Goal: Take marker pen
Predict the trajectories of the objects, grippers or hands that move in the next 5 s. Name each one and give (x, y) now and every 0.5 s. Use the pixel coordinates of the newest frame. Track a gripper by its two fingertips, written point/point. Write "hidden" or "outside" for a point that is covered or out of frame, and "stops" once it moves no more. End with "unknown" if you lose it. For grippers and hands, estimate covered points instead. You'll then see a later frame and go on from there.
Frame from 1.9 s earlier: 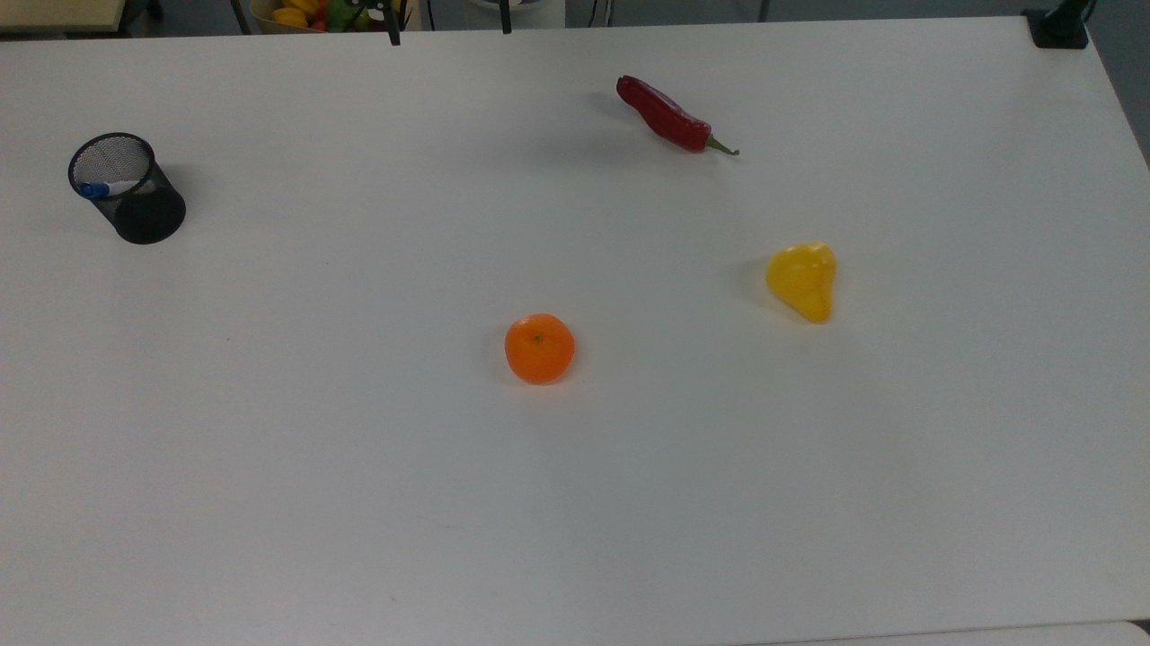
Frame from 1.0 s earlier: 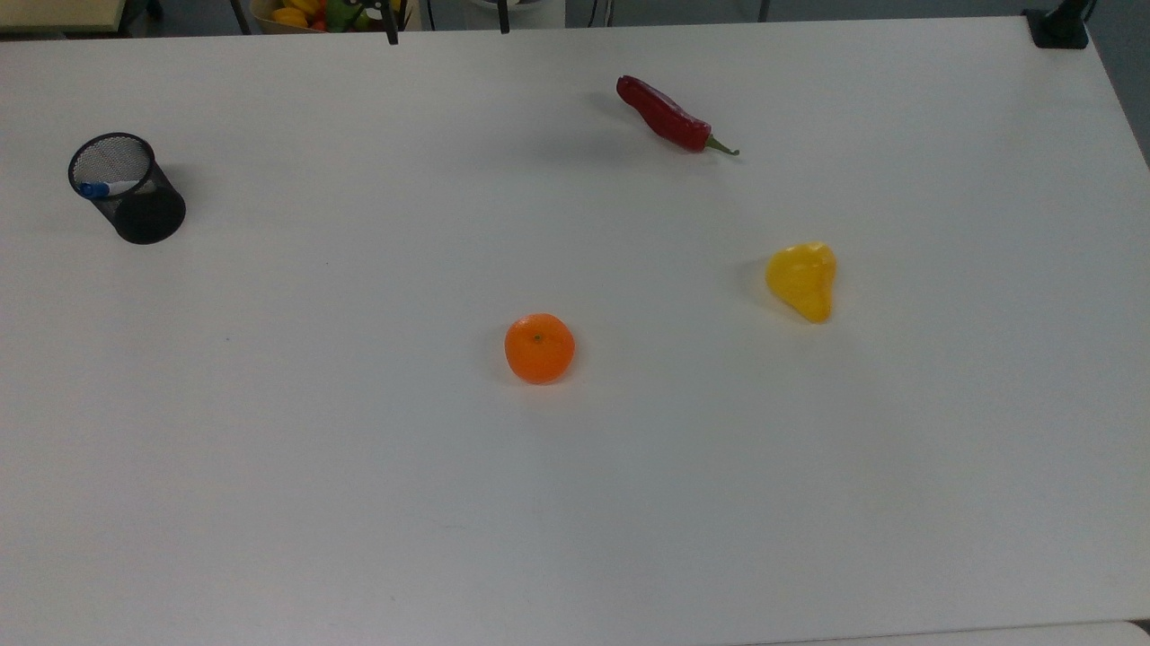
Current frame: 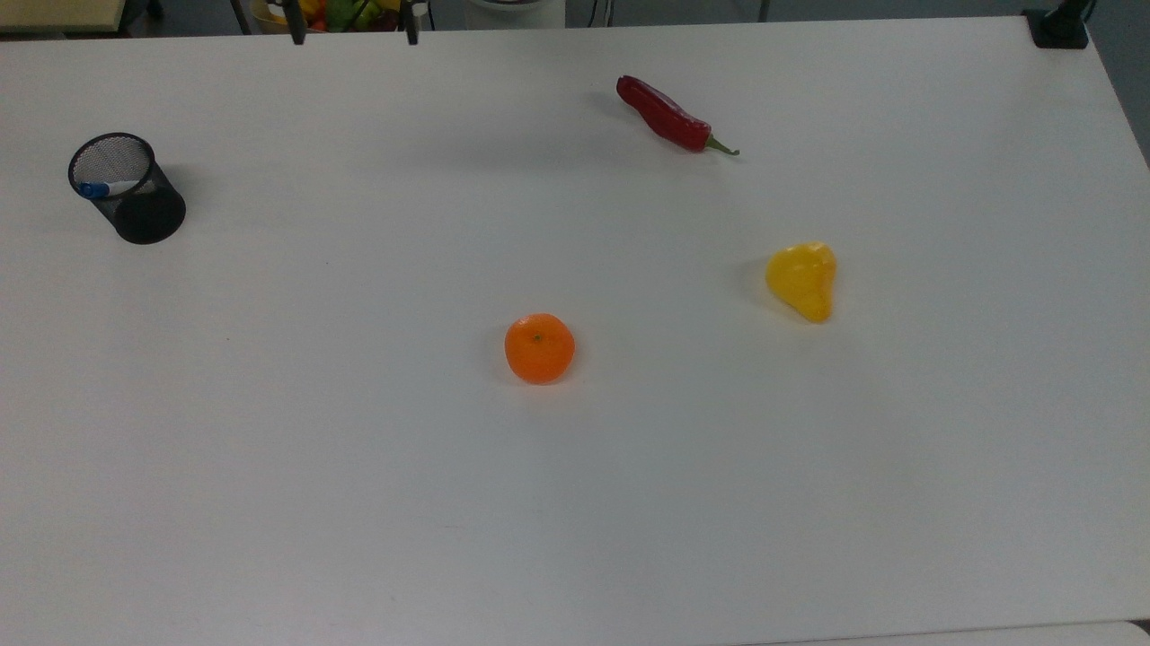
blue and white marker pen: (119, 190) (119, 190) (119, 190) (119, 190) (119, 190) (119, 190) (119, 190) (119, 190) (110, 187) (54, 148) (93, 98)
gripper: (302, 42)/(405, 43) (140, 34)/(242, 53) (47, 62)/(137, 93) (54, 125)/(120, 150) (57, 157)/(118, 176) (65, 186)/(121, 204) (77, 193)/(110, 204) (76, 192)/(104, 201) (76, 192)/(93, 198) (15, 142)/(33, 149) (36, 72)/(56, 77)

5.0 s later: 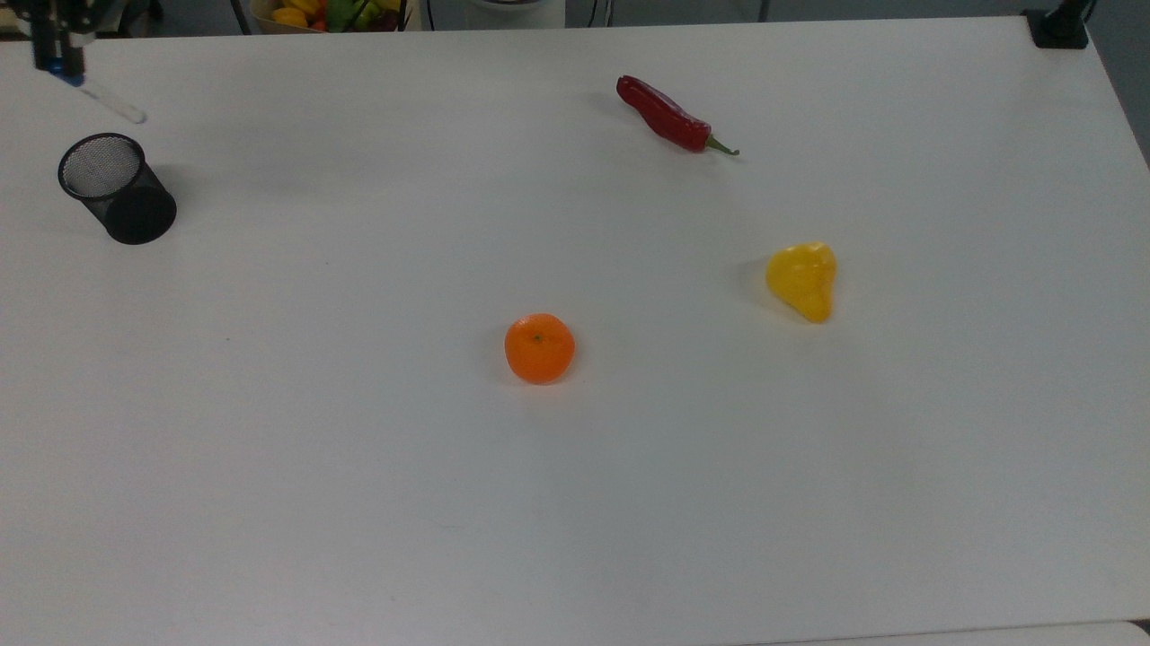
blue and white marker pen: (97, 93) (292, 117) (417, 163) (449, 218) (464, 246) (471, 258) stops
gripper: (54, 72)/(75, 77) (274, 91)/(293, 91) (412, 184)/(429, 184) (445, 255)/(461, 254) (466, 294)/(482, 293) (468, 304)/(483, 303) (449, 303)/(500, 300) (429, 297)/(510, 293) (379, 158)/(469, 168) outside outside

